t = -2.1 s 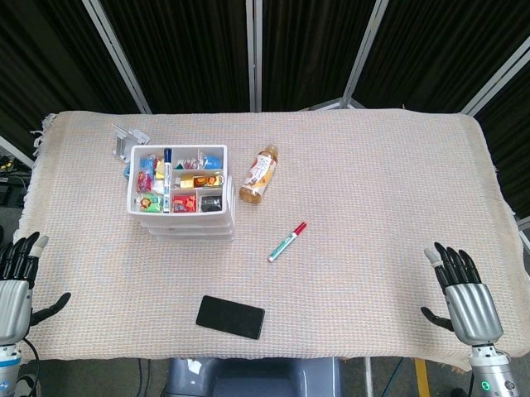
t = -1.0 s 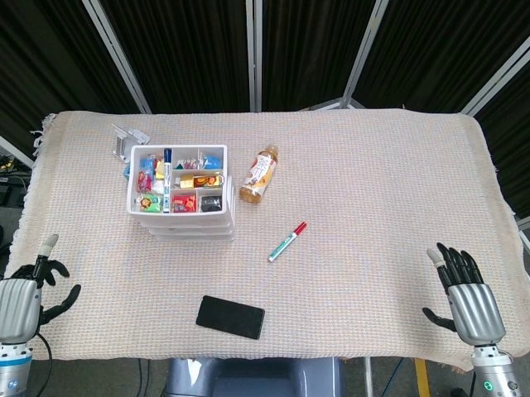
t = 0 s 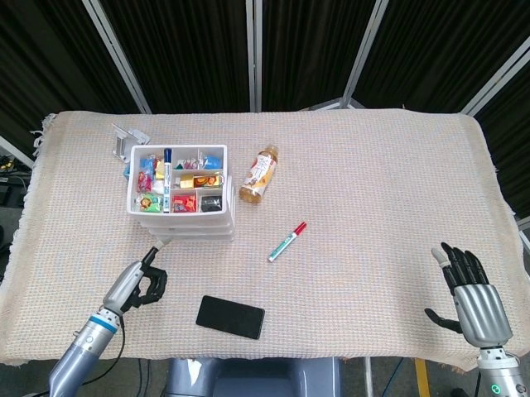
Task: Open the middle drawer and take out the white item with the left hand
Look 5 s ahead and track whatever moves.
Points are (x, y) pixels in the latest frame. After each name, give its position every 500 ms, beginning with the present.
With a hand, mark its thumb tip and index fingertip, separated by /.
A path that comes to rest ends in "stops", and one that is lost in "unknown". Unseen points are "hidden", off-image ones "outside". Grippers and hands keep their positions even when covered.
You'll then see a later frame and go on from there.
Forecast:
clear plastic drawer: (187, 206) (187, 206) (187, 206) (187, 206) (190, 207) (189, 211) (188, 217) stops
left robot hand: (157, 297)/(170, 239) (171, 285)/(180, 229) (182, 278)/(190, 223) (189, 278)/(197, 224) (193, 276)/(199, 225) (192, 285)/(198, 233) (185, 295)/(194, 241) (172, 303)/(181, 247) (152, 306)/(161, 247) (134, 300)/(144, 240) (134, 288)/(145, 238)
right robot hand: (426, 310)/(433, 250) (426, 310)/(434, 250) (425, 311)/(431, 251) (422, 313)/(426, 253) (422, 313)/(426, 253) (421, 313)/(425, 254) (420, 314)/(424, 254) (420, 315)/(423, 255) (418, 316)/(420, 257) (416, 317)/(417, 258) (415, 319)/(414, 260)

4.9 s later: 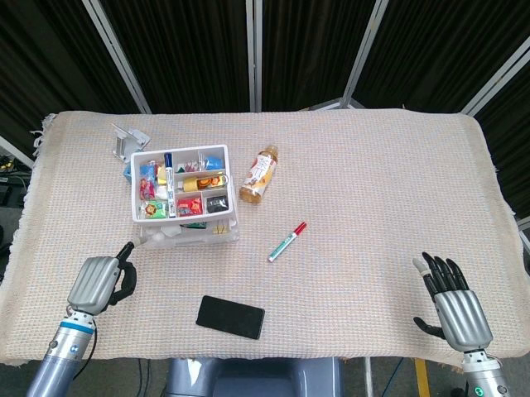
clear plastic drawer: (188, 219) (188, 219) (189, 228) (190, 241) (191, 248) stops
small white keychain toy: (171, 227) (171, 227) (172, 238) (173, 251) (173, 257) stops
left robot hand: (132, 289)/(144, 239) (140, 283)/(151, 235) (146, 284)/(158, 248) (145, 295)/(161, 263) (145, 304)/(163, 271) (143, 309)/(164, 274) (146, 288)/(156, 257) (139, 282)/(143, 237) (153, 271)/(157, 244) (159, 267)/(166, 248) (160, 268)/(170, 250)

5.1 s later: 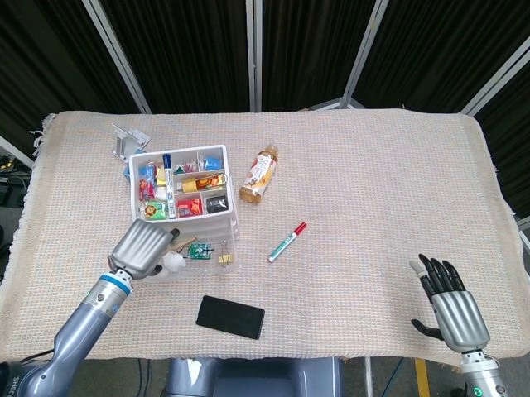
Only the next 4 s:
small white keychain toy: (174, 261) (175, 261) (178, 259) (176, 255) (161, 252) (125, 256) (116, 265) (128, 276) (132, 274)
left robot hand: (161, 268)/(171, 250) (165, 265)/(174, 251) (169, 263)/(177, 250) (168, 256)/(174, 246) (151, 252)/(157, 244) (114, 256)/(119, 248) (104, 262)/(110, 250) (110, 267)/(115, 233) (94, 286)/(87, 232)

